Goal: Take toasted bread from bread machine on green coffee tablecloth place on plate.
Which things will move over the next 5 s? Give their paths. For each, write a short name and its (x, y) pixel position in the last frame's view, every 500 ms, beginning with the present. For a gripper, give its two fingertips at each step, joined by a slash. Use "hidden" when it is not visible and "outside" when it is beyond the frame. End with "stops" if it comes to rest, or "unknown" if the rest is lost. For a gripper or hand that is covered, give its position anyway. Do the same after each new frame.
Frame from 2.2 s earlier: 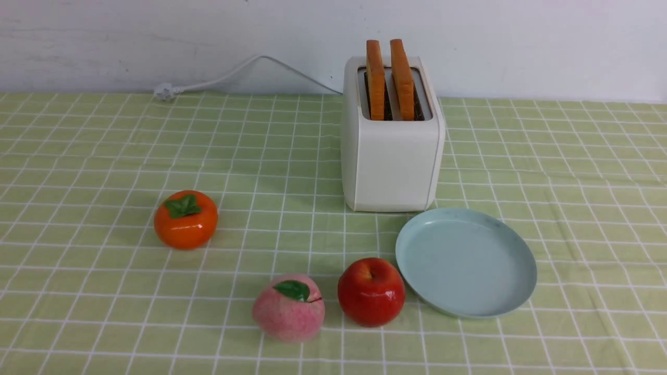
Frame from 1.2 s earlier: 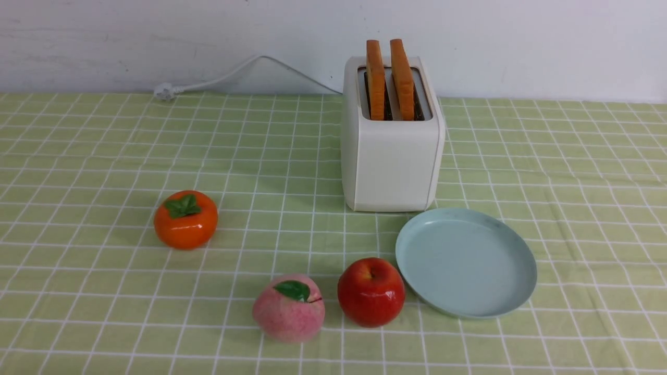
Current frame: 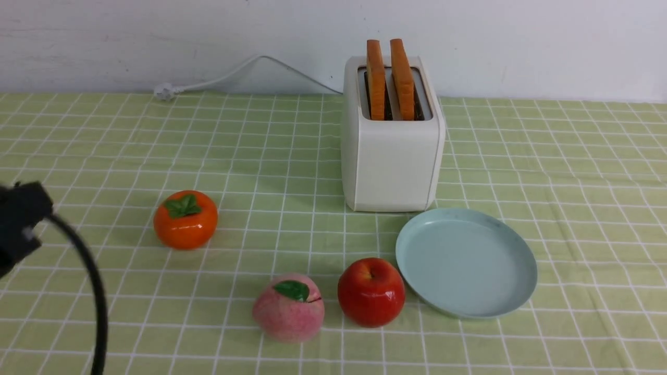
toast slice: (376, 94) (376, 94) (376, 94) (376, 94) (376, 92) (398, 2) (427, 91) (456, 179) (474, 252) (470, 255) (467, 258)
robot's left gripper: (47, 189)/(47, 189) (277, 90)/(277, 90) (363, 83)/(396, 87) (363, 83)/(396, 87) (369, 76)/(380, 77) outside (488, 166)/(498, 167) (473, 215)/(482, 216) (453, 222)/(491, 227) (450, 177)/(484, 186) (433, 157)/(433, 157)

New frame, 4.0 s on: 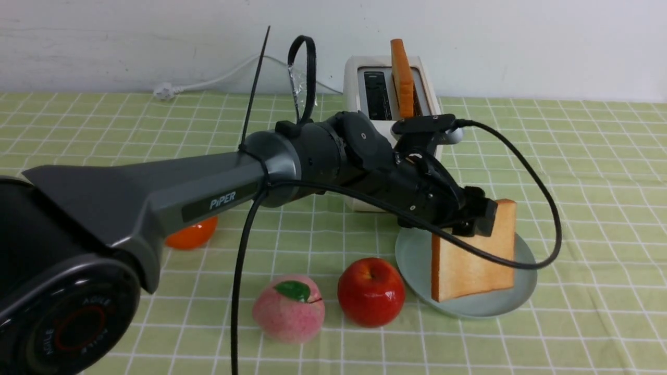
toast slice: (402, 93) (402, 93) (402, 93) (402, 93) (402, 93) (405, 91) (407, 89) (422, 74) (454, 37) (489, 110) (488, 208)
robot's left gripper: (453, 222)/(491, 227) (450, 177)/(484, 186) (433, 157)/(433, 157) (245, 240)/(245, 240) (204, 307)/(204, 307) (201, 293)/(201, 293) (200, 290)/(200, 290) (199, 288)/(199, 288) (174, 224)/(175, 224) (164, 206)/(164, 206) (164, 206)/(164, 207)
robot's right gripper: outside outside outside (518, 144)/(526, 143) (430, 51)/(459, 43) (395, 82)/(433, 78) (404, 80)/(417, 79) (409, 61)/(418, 60) outside (508, 112)/(520, 110) (472, 194)/(482, 195)

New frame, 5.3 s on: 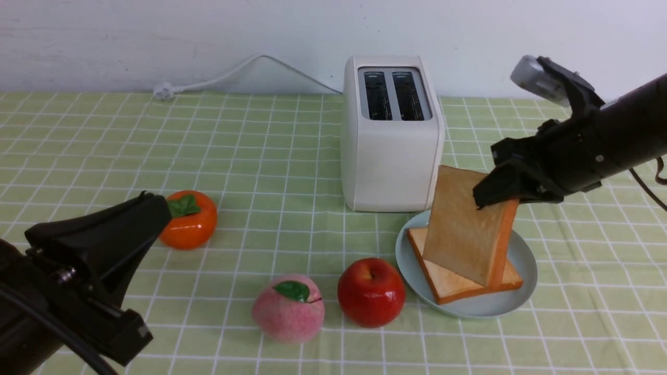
toast slice: (469, 227) (463, 228) (460, 235) (464, 257) stops
robot's left gripper: (164, 206)/(164, 207) (164, 207)/(164, 207) (164, 207)/(165, 208) (208, 332)/(208, 333) (190, 355)/(190, 356) outside outside outside outside stops
robot's right gripper: (474, 196)/(483, 198) (462, 197)/(470, 200) (471, 204)/(494, 210) (560, 158)/(585, 159) outside outside outside outside outside outside outside

